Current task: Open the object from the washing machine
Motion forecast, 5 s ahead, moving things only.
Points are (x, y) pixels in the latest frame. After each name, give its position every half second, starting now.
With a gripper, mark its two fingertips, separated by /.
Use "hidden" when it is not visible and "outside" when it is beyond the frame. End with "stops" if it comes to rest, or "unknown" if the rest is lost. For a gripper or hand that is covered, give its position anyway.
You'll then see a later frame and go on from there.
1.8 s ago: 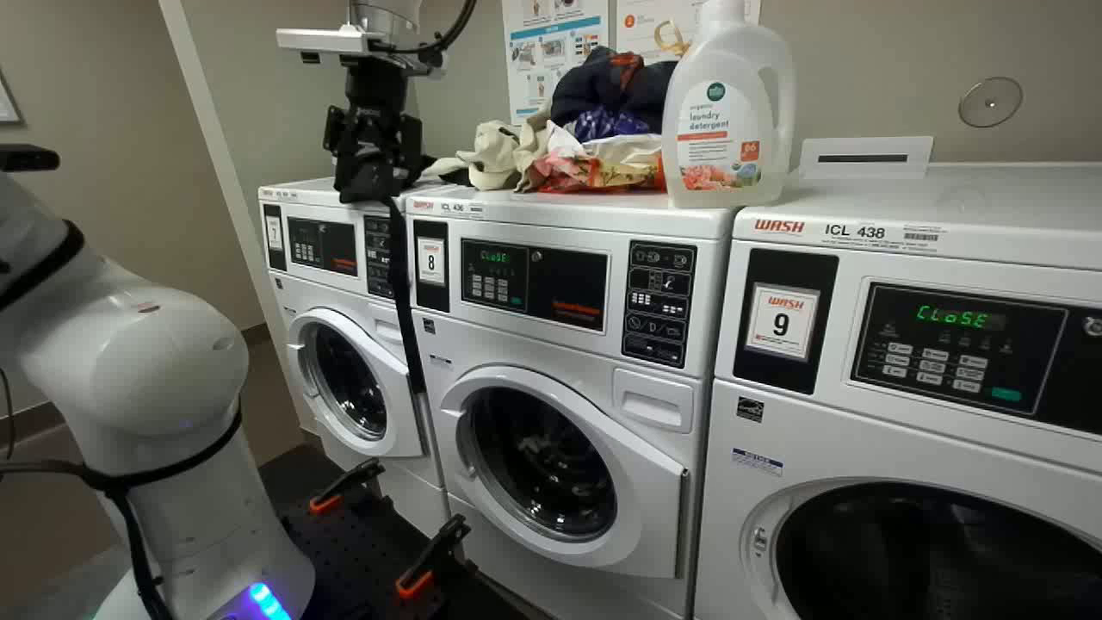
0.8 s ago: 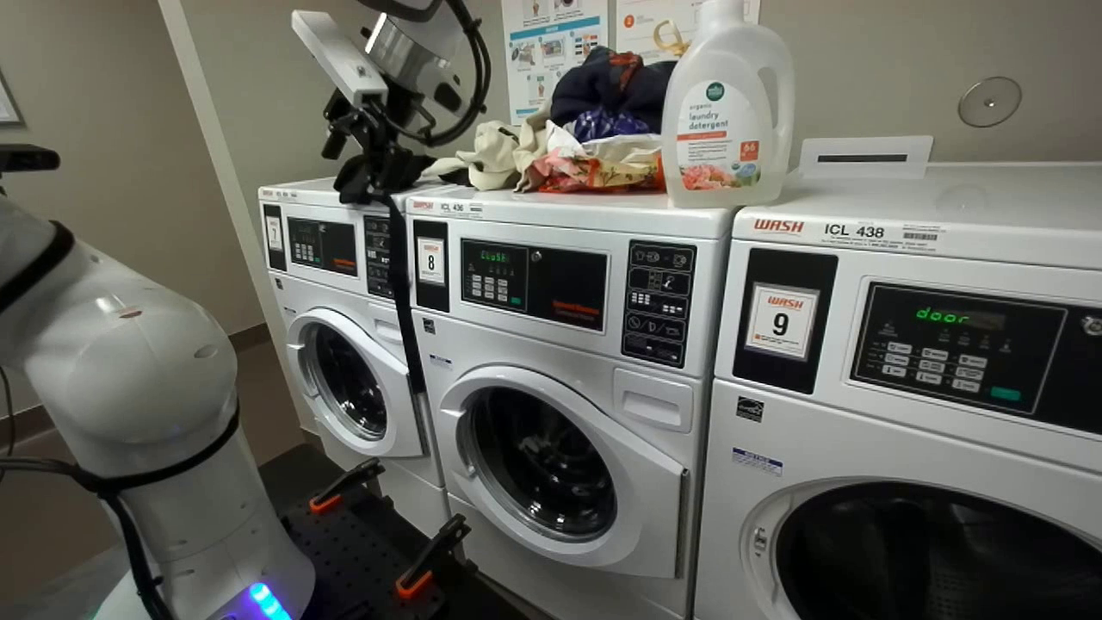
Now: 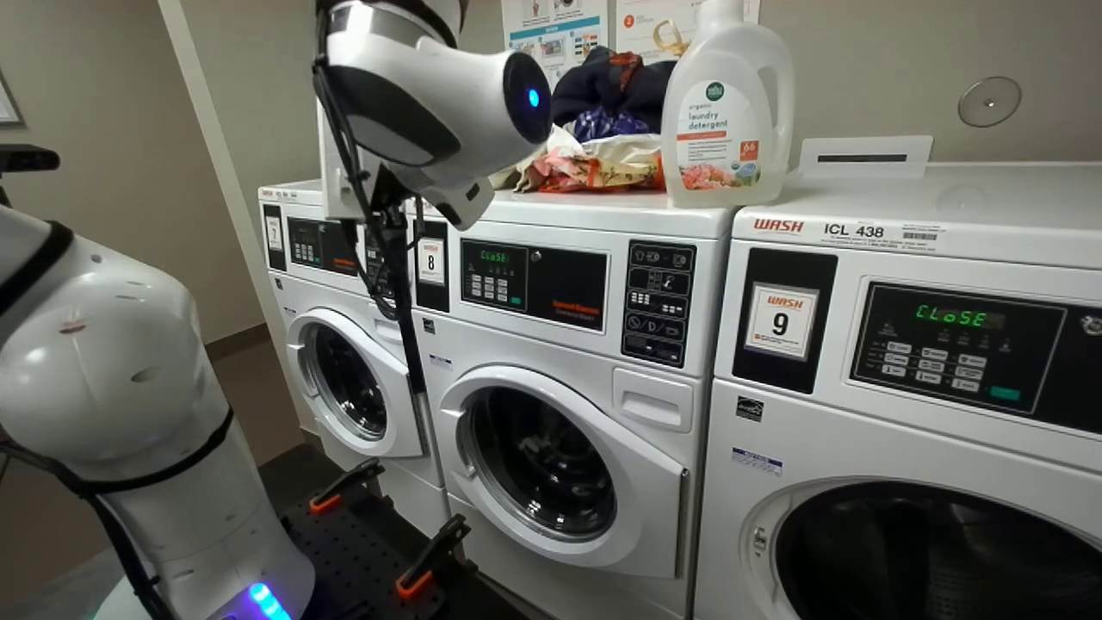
gripper: (364, 222)/(359, 158) (405, 190)/(409, 124) (472, 157)/(477, 90) (502, 142)/(495, 81) (482, 197)/(467, 151) (483, 205)/(468, 161) (509, 235)/(494, 193) (554, 278)/(536, 239) (590, 322)/(574, 285) (601, 353)/(588, 319) (612, 373)/(598, 339)

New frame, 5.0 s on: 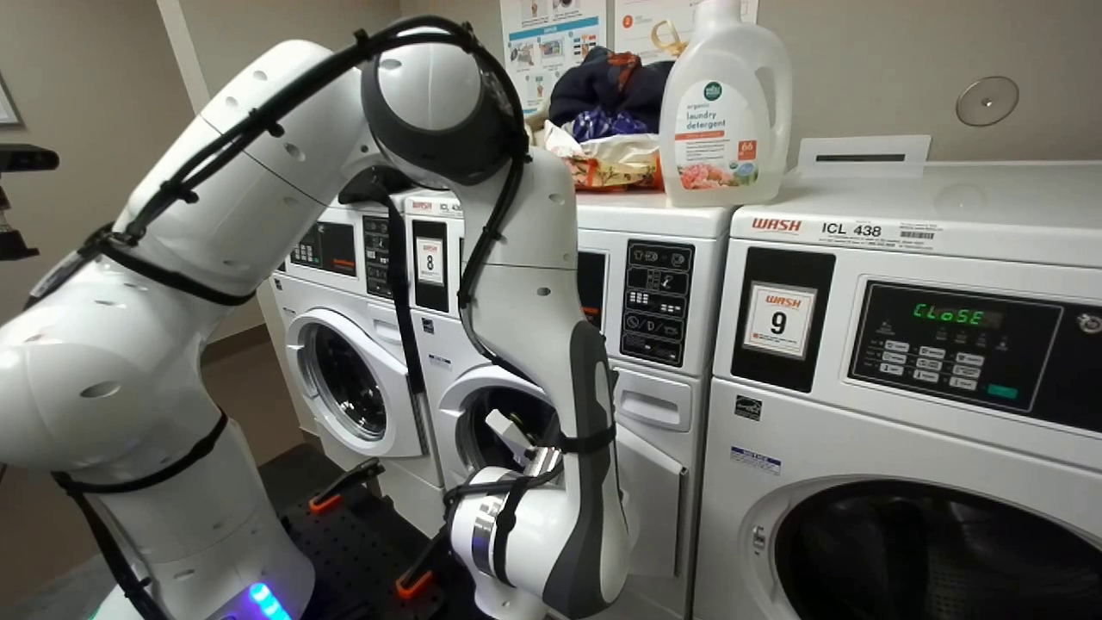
gripper: (612, 373)/(598, 339) (612, 389)/(600, 355) (613, 391)/(600, 356) (630, 401)/(617, 364) (640, 405)/(628, 371) (641, 440)/(630, 409) (641, 420)/(627, 395) (637, 413)/(623, 389) (641, 402)/(626, 378) (645, 392)/(630, 369) (645, 389)/(630, 367)

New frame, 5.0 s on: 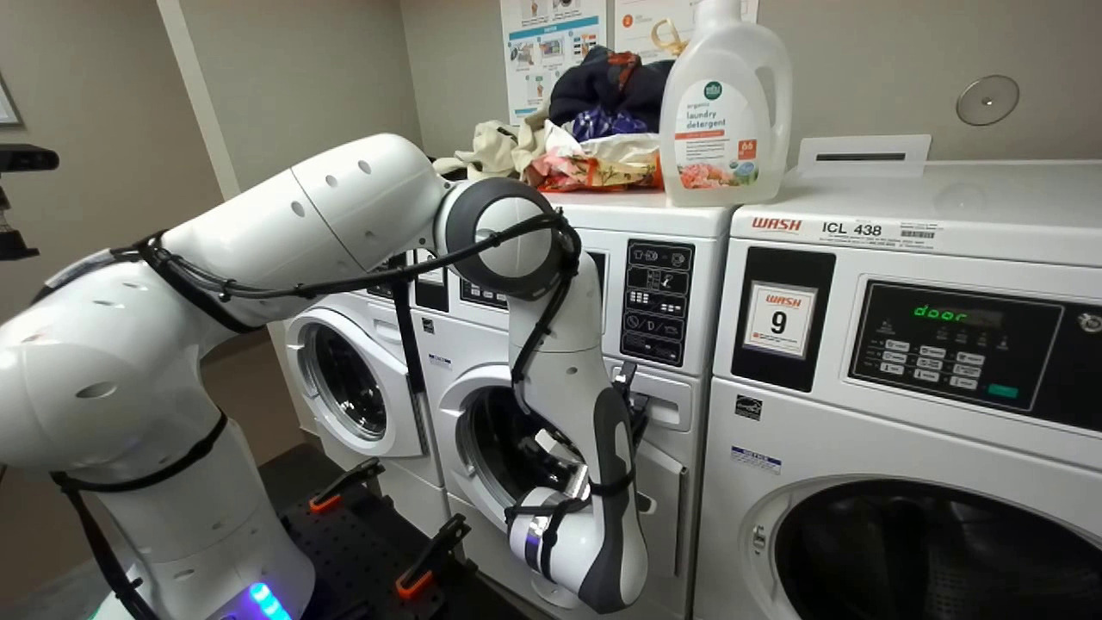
white detergent drawer: (653, 401) (650, 404) (648, 406) (647, 406) (647, 406) (647, 406) (647, 406) (644, 410) (640, 415) stops
gripper: (645, 389)/(630, 367) (642, 392)/(626, 373) (636, 402)/(617, 387) (636, 402)/(617, 386) (639, 401)/(621, 380) (643, 401)/(628, 372) (644, 400)/(633, 363) (641, 404)/(634, 361) (634, 413)/(630, 367) (629, 419)/(626, 371) (614, 455)/(613, 402)

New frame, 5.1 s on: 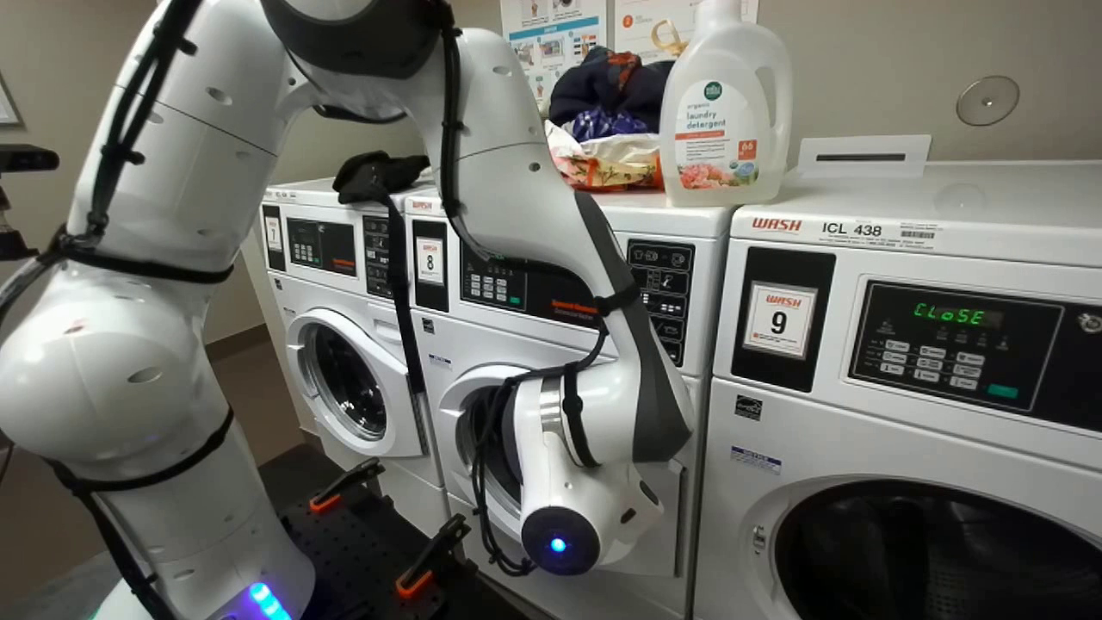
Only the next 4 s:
gripper: (614, 457)/(613, 404) (612, 462)/(611, 406) (604, 462)/(603, 405) (599, 458)/(597, 402) (597, 458)/(593, 403) (594, 459)/(589, 406) (593, 467)/(588, 415) (599, 463)/(590, 411) (616, 402)/(597, 356)

